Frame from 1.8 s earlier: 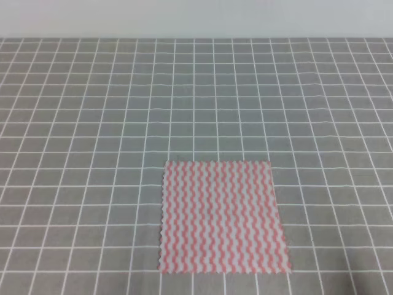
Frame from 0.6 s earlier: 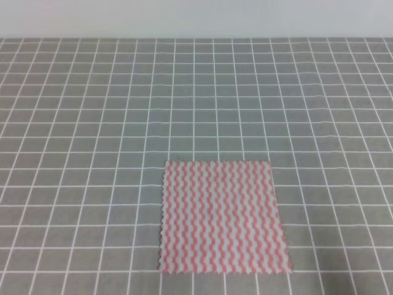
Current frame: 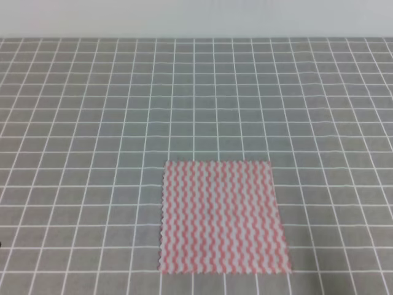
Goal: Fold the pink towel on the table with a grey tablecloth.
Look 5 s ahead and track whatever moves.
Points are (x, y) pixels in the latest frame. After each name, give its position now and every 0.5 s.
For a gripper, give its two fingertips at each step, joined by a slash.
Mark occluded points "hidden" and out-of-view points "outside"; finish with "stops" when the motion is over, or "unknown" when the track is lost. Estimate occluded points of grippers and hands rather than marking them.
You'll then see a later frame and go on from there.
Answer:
left gripper: outside (41, 193)/(36, 232) (111, 194)/(111, 234) (155, 196)/(158, 236) (160, 198)/(161, 238) (164, 200)/(163, 240) (167, 202)/(165, 242) (168, 203)/(165, 244) (168, 203)/(165, 245) (168, 203)/(165, 245) (168, 203)/(163, 254)
right gripper: outside outside outside (313, 233)/(310, 244) (290, 242)/(288, 254) (276, 248)/(275, 262) (274, 251)/(274, 265) (273, 251)/(272, 264) (265, 239)/(264, 253) (264, 244)/(263, 254) (258, 238)/(257, 248)

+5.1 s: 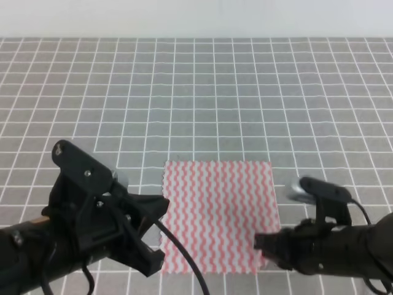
pink and white zigzag towel: (220, 218) (215, 209) (214, 206) (213, 205) (213, 205) (212, 205) (213, 204) (213, 203) (215, 201) (219, 197) (221, 193)
left gripper: (168, 203)/(163, 256) (175, 211)/(161, 274) (183, 235)/(165, 286) (187, 255)/(166, 294) (177, 265)/(160, 293) (171, 272)/(159, 290) (174, 267)/(167, 278) (177, 261)/(171, 268) (174, 241)/(171, 245) (176, 220)/(172, 225) (179, 203)/(176, 209)
right gripper: (256, 236)/(255, 246) (257, 202)/(255, 211) (253, 192)/(251, 201) (250, 185)/(248, 195) (250, 184)/(248, 194) (249, 184)/(247, 194) (249, 184)/(247, 194) (249, 184)/(247, 194) (250, 184)/(247, 194) (259, 177)/(257, 186) (264, 171)/(262, 181)

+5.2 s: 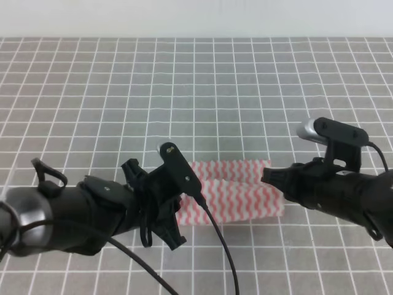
left gripper: (181, 199)/(178, 206) (179, 194)/(177, 200) (177, 189)/(176, 195) (181, 180)/(179, 185) (180, 176)/(178, 181) (184, 178)/(182, 185) (181, 141)/(184, 162) (165, 112)/(185, 140) (167, 114)/(187, 141) (175, 134)/(195, 160) (179, 172)/(195, 195)
right gripper: (264, 170)/(262, 179) (256, 164)/(254, 172) (260, 156)/(257, 164) (256, 150)/(254, 160) (248, 148)/(246, 157) (251, 149)/(249, 158) (252, 148)/(250, 158) (252, 147)/(251, 157) (255, 142)/(254, 151) (249, 144)/(249, 153) (241, 154)/(241, 164)

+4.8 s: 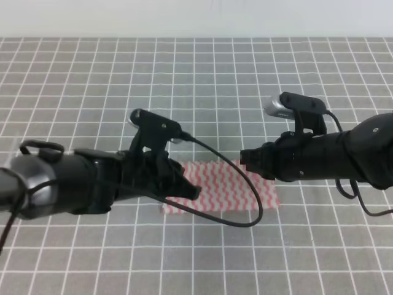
left gripper: (183, 169)/(200, 191) (172, 177)/(189, 201) (190, 162)/(199, 176) (182, 166)/(185, 175) (180, 174)/(180, 182) (180, 183)/(179, 191) stops
right gripper: (241, 152)/(241, 162) (241, 157)/(241, 167) (256, 159)/(262, 177) (258, 156)/(262, 176) (264, 152)/(267, 174) (266, 159)/(269, 181) (259, 147)/(261, 170) (258, 152)/(260, 178) (257, 153)/(260, 179) (257, 154)/(259, 179) (257, 155)/(262, 182)

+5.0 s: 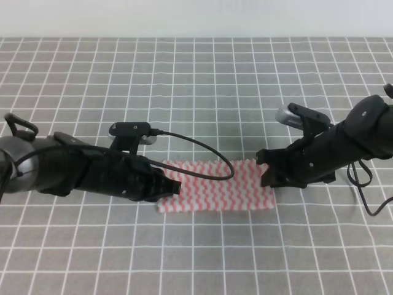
pink and white zigzag towel: (216, 186) (217, 184) (212, 183) (207, 183) (199, 185) (191, 185) stops
left gripper: (181, 183)/(179, 191) (181, 183)/(179, 191) (181, 183)/(179, 191) (181, 183)/(179, 191) (176, 174)/(174, 183) (162, 166)/(161, 175) (161, 165)/(160, 174) (161, 165)/(160, 174) stops
right gripper: (257, 155)/(262, 182) (257, 141)/(260, 166) (246, 134)/(248, 160) (235, 127)/(235, 154) (213, 134)/(214, 159) (191, 133)/(193, 158) (182, 141)/(184, 165) (178, 144)/(181, 168) (174, 146)/(177, 171) (172, 145)/(174, 171) (180, 135)/(174, 160)

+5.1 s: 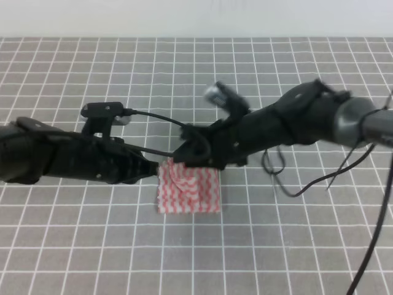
left gripper: (158, 163)/(157, 172) (153, 159)/(152, 168) (153, 159)/(152, 168) (175, 149)/(174, 157) (179, 159)/(178, 168) (181, 160)/(179, 168) (179, 158)/(177, 166) (179, 175)/(176, 182) (115, 109)/(125, 134) (16, 173)/(23, 258) (17, 247)/(6, 294)
right gripper: (182, 132)/(174, 157) (189, 152)/(192, 178) (170, 173)/(176, 200) (171, 176)/(177, 203) (184, 168)/(192, 194) (194, 162)/(204, 187) (200, 161)/(210, 187) (203, 164)/(212, 191) (225, 122)/(233, 143) (291, 163)/(303, 181) (376, 197)/(389, 221)

